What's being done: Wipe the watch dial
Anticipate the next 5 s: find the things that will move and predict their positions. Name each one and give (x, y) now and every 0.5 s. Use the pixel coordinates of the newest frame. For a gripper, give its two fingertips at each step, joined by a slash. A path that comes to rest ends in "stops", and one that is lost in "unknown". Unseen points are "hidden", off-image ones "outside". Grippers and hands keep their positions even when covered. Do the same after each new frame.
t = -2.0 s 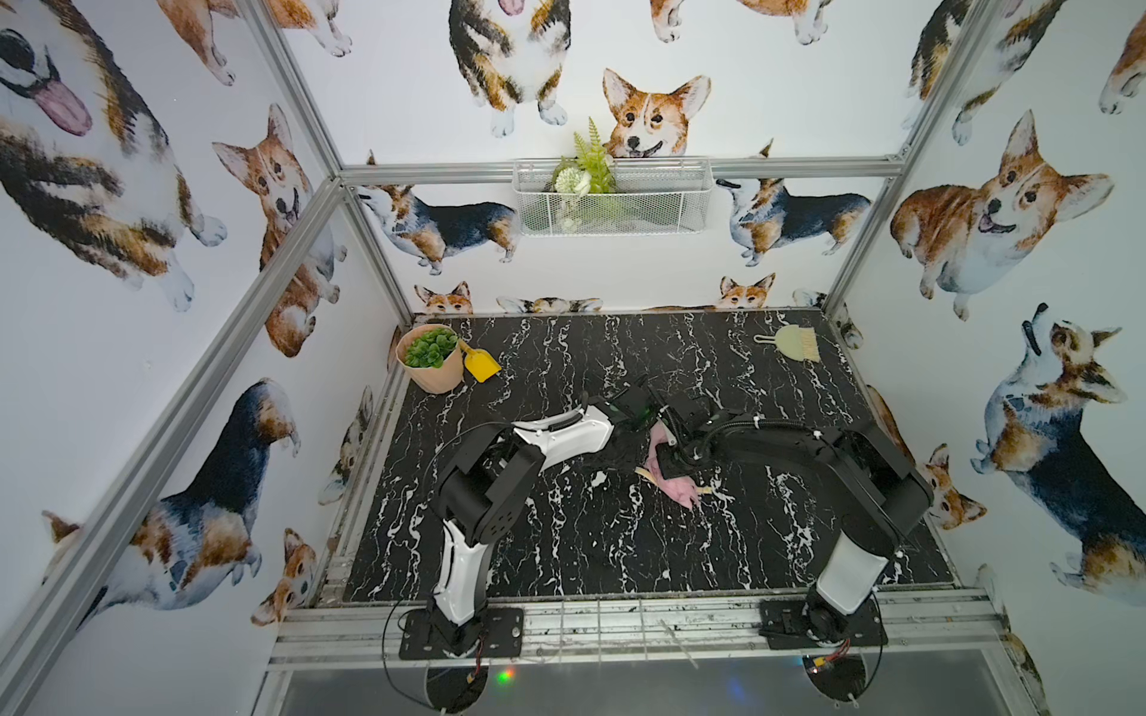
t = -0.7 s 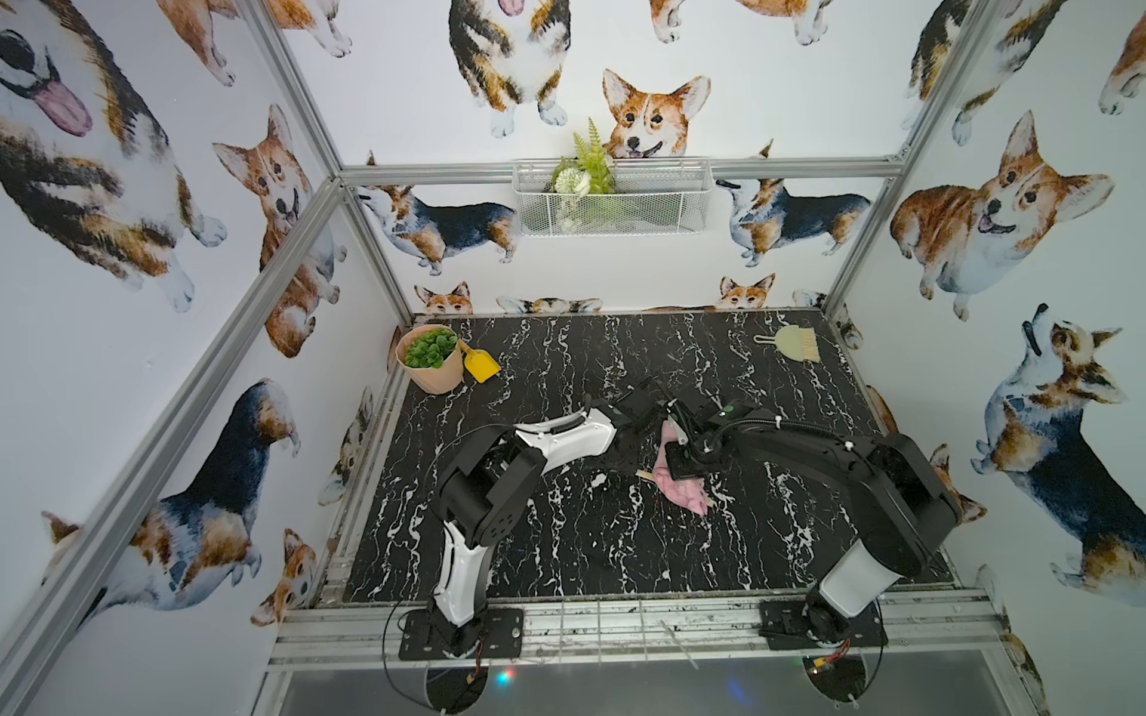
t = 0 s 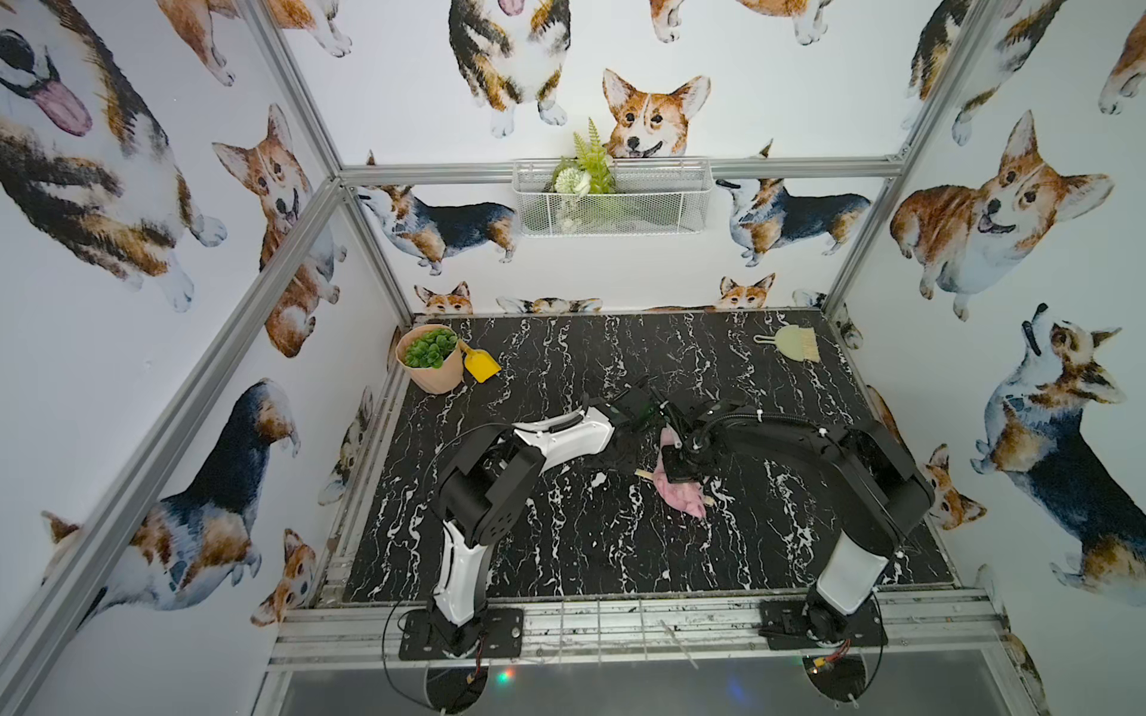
pink cloth: (679, 480) (680, 477) (714, 483) (708, 478) (673, 467) (693, 483) (697, 478) (674, 468) (683, 480) (717, 486) (731, 476)
right gripper: (668, 480)/(671, 473) (673, 477)/(677, 470) (703, 480)/(709, 474) (697, 476)/(703, 469) (665, 468)/(668, 461) (682, 481)/(687, 474) (687, 478)/(691, 471) (666, 469)/(670, 461) (674, 483)/(677, 476) (707, 487)/(711, 480) (723, 475)/(727, 468)

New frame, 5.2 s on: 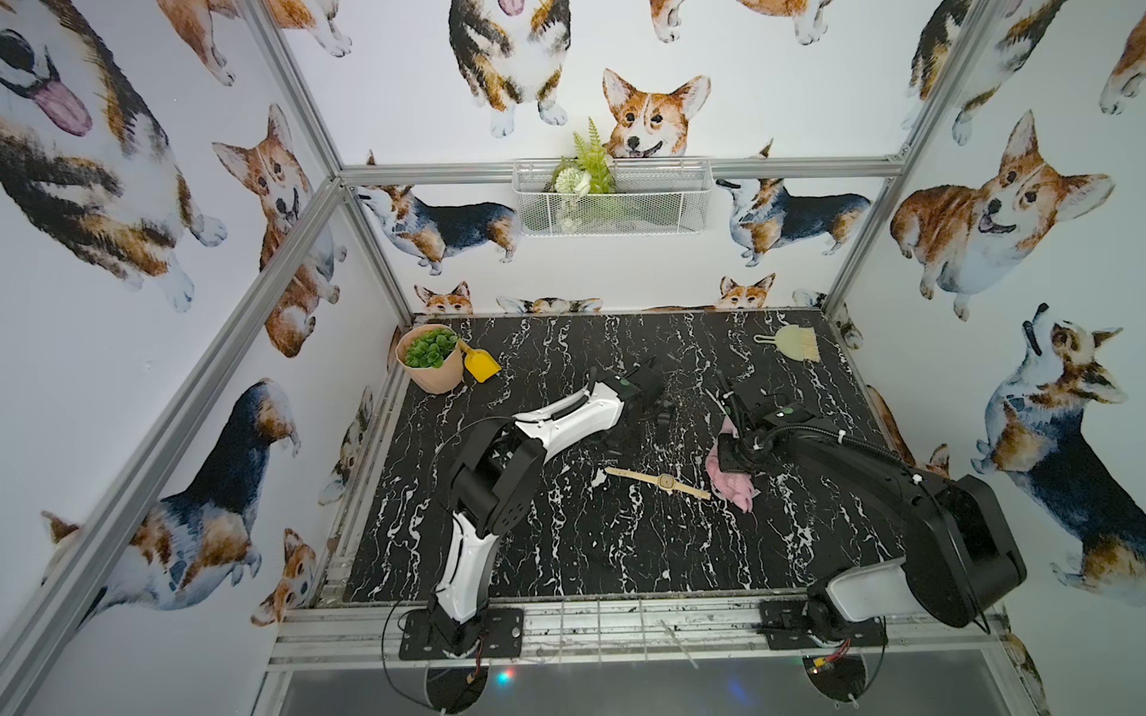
pink cloth: (729, 471) (730, 466) (731, 464) (728, 455) (711, 421) (675, 370) (659, 396) (672, 416) (664, 425) (652, 432) (640, 437)
black watch: (664, 412) (664, 412) (670, 415) (658, 410) (626, 407) (598, 421) (608, 430) stops
left gripper: (623, 444)/(641, 447) (645, 427)/(665, 430) (665, 418)/(679, 421) (647, 410)/(656, 414) (608, 403)/(617, 406) (583, 415)/(592, 415) (584, 420)/(593, 419) (600, 421)/(607, 417) stops
right gripper: (722, 469)/(725, 462) (726, 467)/(730, 459) (728, 464)/(731, 457) (723, 454)/(727, 446) (705, 424)/(709, 416) (673, 373)/(675, 366) (656, 399)/(658, 392) (666, 420)/(668, 412) (660, 427)/(661, 420) (649, 434)/(650, 426) (635, 438)/(637, 431)

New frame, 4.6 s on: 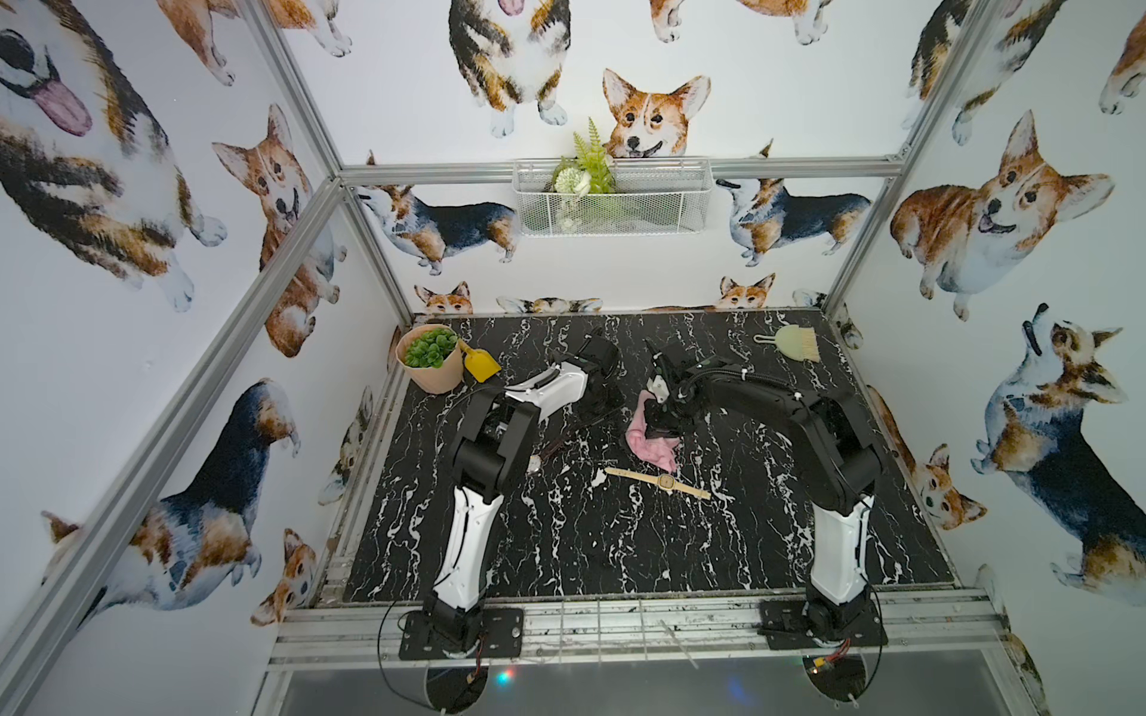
pink cloth: (650, 433) (638, 439) (642, 442) (663, 444) (639, 432) (629, 441) (634, 450) (645, 455) (633, 448) stops
right gripper: (646, 435)/(648, 428) (632, 439)/(634, 431) (635, 440)/(637, 433) (653, 445)/(655, 437) (634, 433)/(636, 426) (626, 441)/(628, 434) (630, 448)/(633, 441) (639, 452)/(642, 445) (629, 445)/(631, 438) stops

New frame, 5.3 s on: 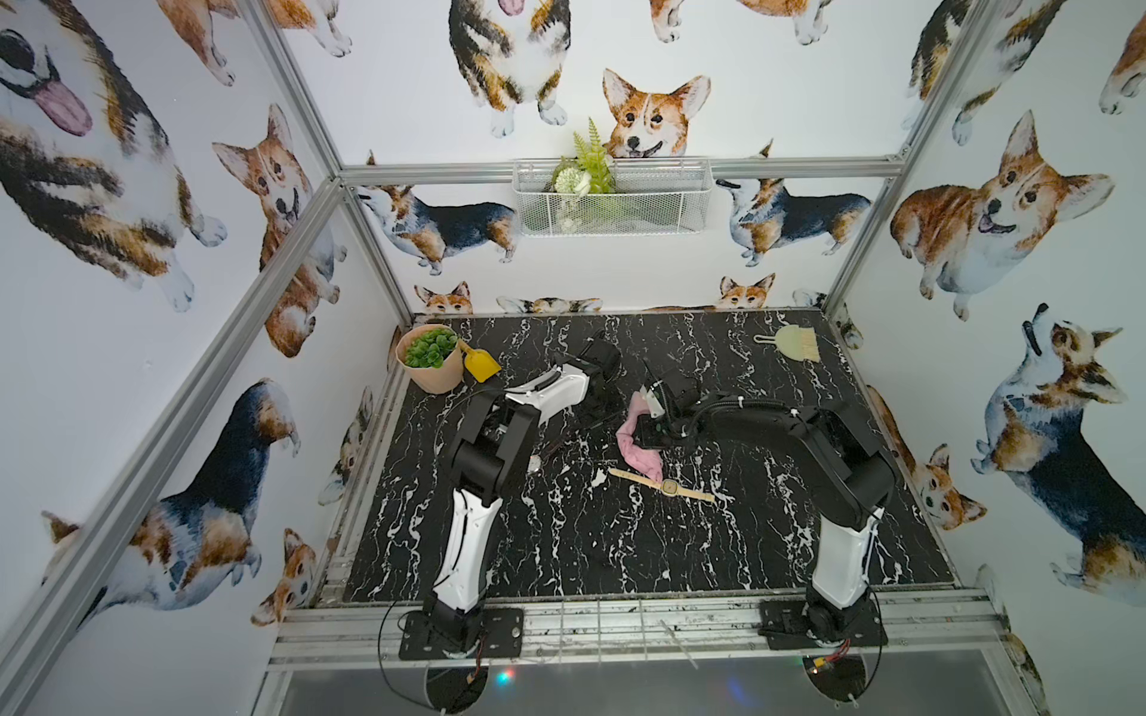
pink cloth: (639, 440) (666, 452) (664, 442) (675, 438) (691, 444) (694, 447) (696, 449) (695, 449) (685, 453) (673, 458) (661, 463)
black watch: (612, 440) (612, 440) (614, 440) (617, 440) (625, 444) (635, 450) (645, 455) (646, 455) (645, 448) (642, 441) (640, 433)
left gripper: (603, 424)/(611, 421) (605, 424)/(612, 421) (605, 424)/(612, 421) (607, 425)/(614, 422) (614, 429)/(622, 426) (626, 434)/(635, 432) (636, 439)/(645, 437) (638, 436)/(646, 434) (635, 431)/(643, 428) (631, 425)/(639, 422) (627, 420)/(635, 416)
right gripper: (636, 446)/(638, 439) (661, 455)/(664, 448) (661, 448)/(664, 440) (672, 443)/(674, 436) (687, 447)/(689, 440) (691, 450)/(693, 443) (695, 454)/(697, 446) (695, 453)/(697, 446) (684, 457)/(686, 450) (671, 461)/(673, 454) (658, 466)/(660, 459)

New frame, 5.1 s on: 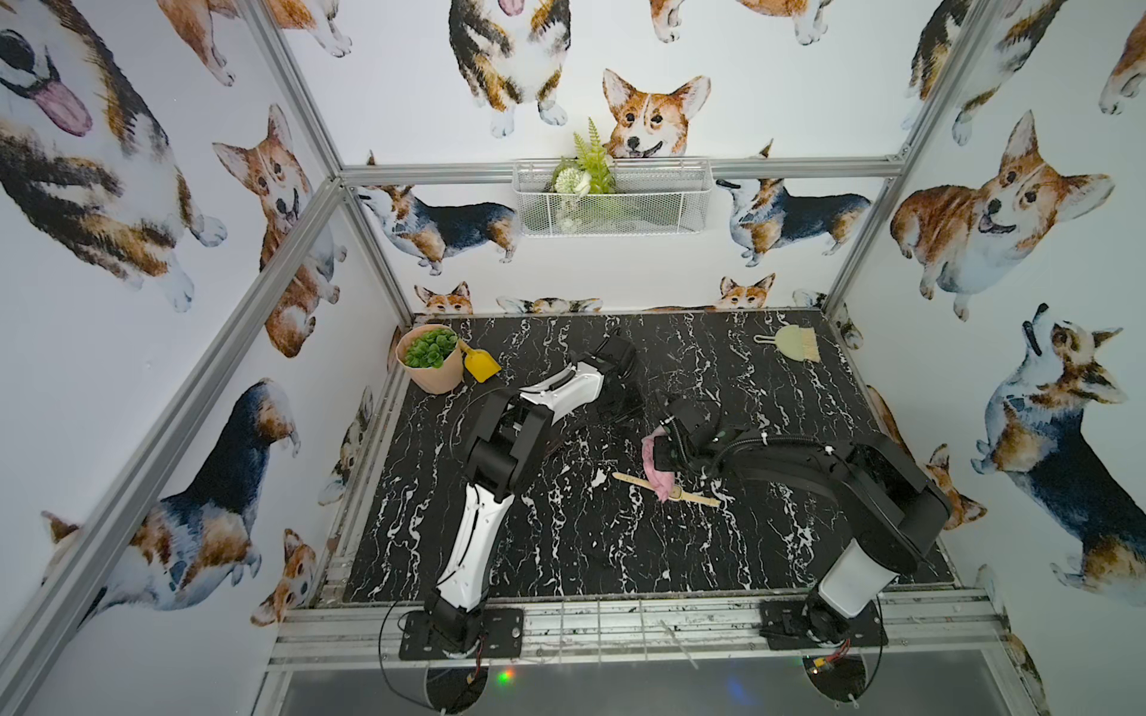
pink cloth: (659, 464) (657, 462) (656, 460) (654, 460) (654, 460) (682, 480) (655, 466) (651, 458) (672, 464) stops
beige watch: (666, 489) (666, 489) (666, 489) (666, 489) (666, 489) (686, 499) stops
right gripper: (655, 467)/(657, 460) (654, 466)/(656, 459) (652, 466)/(654, 458) (650, 467)/(652, 460) (650, 467)/(652, 460) (671, 483)/(675, 476) (651, 473)/(653, 465) (646, 465)/(648, 458) (664, 465)/(667, 458) stops

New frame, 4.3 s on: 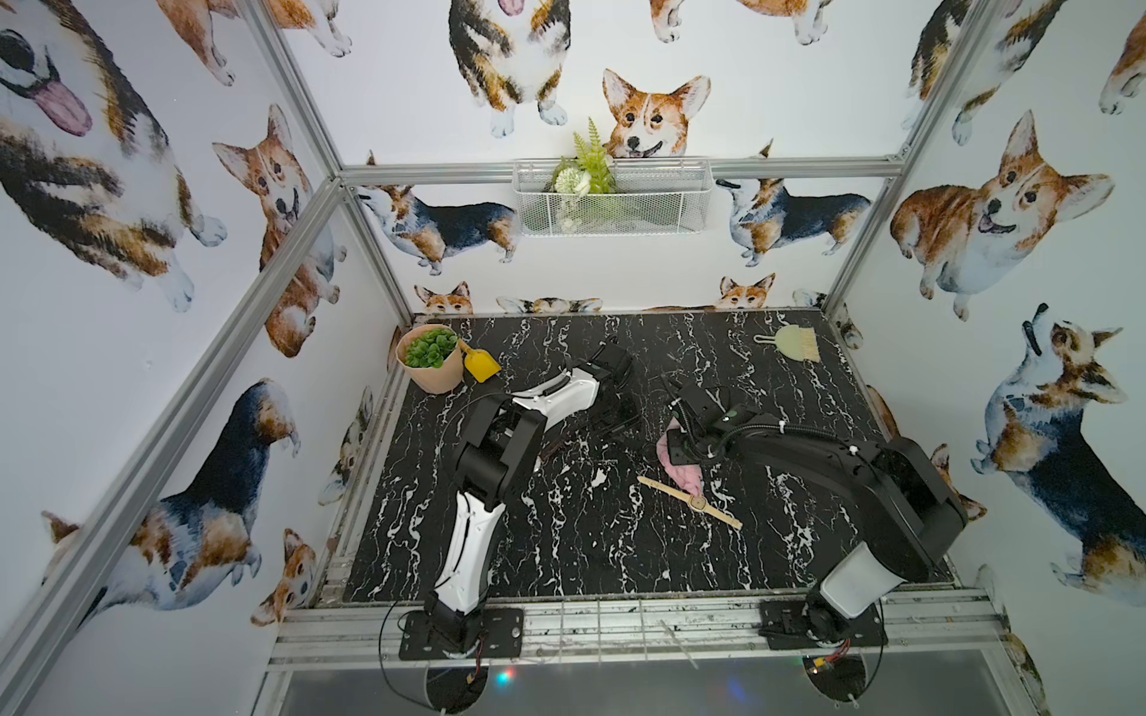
pink cloth: (680, 460) (680, 462) (680, 465) (698, 462) (657, 442) (654, 453) (689, 462) (722, 462) stops
black watch: (636, 440) (636, 440) (636, 440) (636, 440) (636, 440) (632, 440) (631, 440) (630, 440) (623, 449) (613, 453) (611, 453)
left gripper: (625, 431)/(632, 428) (625, 431)/(632, 428) (625, 431)/(632, 428) (627, 431)/(634, 428) (627, 431)/(634, 428) (623, 431)/(630, 428) (621, 431)/(628, 428) (620, 431)/(627, 428) (606, 443)/(615, 438) (588, 434)/(604, 425) (542, 419)/(563, 409)
right gripper: (673, 464)/(677, 456) (672, 465)/(675, 458) (670, 467)/(674, 460) (689, 464)/(693, 456) (652, 447)/(654, 440) (648, 456)/(650, 449) (681, 463)/(684, 456) (713, 460)/(716, 453) (714, 463)/(718, 456) (700, 462)/(709, 454) (727, 446)/(733, 429)

